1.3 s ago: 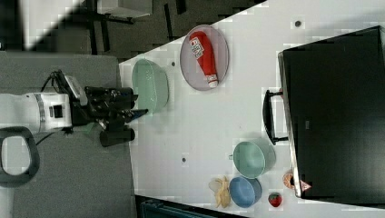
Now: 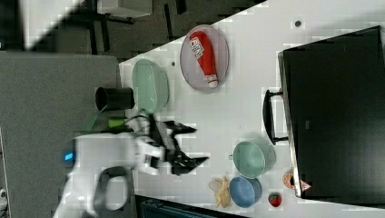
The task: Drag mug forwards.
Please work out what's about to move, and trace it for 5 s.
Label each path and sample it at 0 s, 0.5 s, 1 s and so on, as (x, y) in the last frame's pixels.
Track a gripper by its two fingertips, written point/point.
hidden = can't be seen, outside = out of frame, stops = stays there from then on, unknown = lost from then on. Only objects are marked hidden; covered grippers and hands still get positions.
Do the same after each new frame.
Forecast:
green mug: (254, 158) (254, 158) (254, 157) (253, 156) (252, 147) (249, 133) (248, 114) (247, 95) (245, 78) (243, 70) (241, 63)
black robot gripper: (197, 129)/(209, 158) (228, 129)/(233, 157) (246, 129)/(247, 151) (250, 134)/(251, 145) (252, 127)/(252, 133) (253, 113)/(251, 119) (250, 95)/(250, 100) (244, 76)/(246, 82) (240, 58)/(243, 65) (241, 50)/(243, 61) (242, 42)/(244, 56)

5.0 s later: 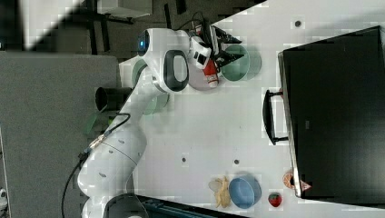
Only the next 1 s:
black robot gripper: (242, 42)/(244, 55) (193, 54)/(199, 76) (147, 66)/(158, 96)

